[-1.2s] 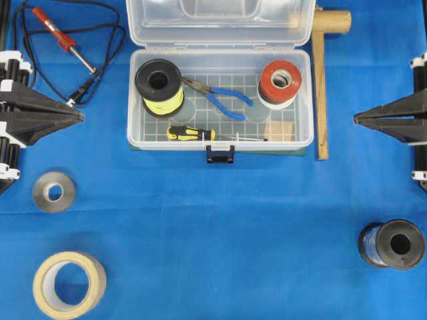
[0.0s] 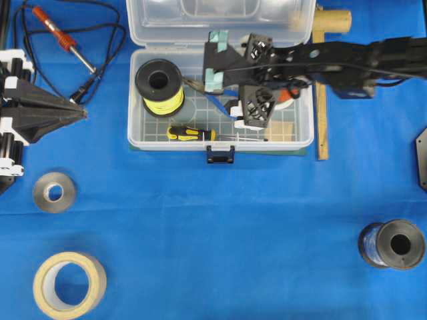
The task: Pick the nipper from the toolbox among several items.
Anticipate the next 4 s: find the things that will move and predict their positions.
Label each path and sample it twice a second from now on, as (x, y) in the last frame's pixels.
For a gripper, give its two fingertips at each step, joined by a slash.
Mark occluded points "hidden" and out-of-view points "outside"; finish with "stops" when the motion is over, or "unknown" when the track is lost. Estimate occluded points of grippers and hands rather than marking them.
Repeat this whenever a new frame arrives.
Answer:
blue-handled pliers: (219, 97) (219, 88) (220, 79) (219, 93) (214, 191) (213, 219) stops
right gripper: (227, 87)/(228, 97) (230, 77)/(231, 87) (233, 68)/(233, 77) (233, 81)/(234, 90) (224, 175)/(226, 185) (220, 203)/(222, 213) (226, 190)/(229, 211) (264, 156)/(270, 195) (308, 133)/(312, 175)

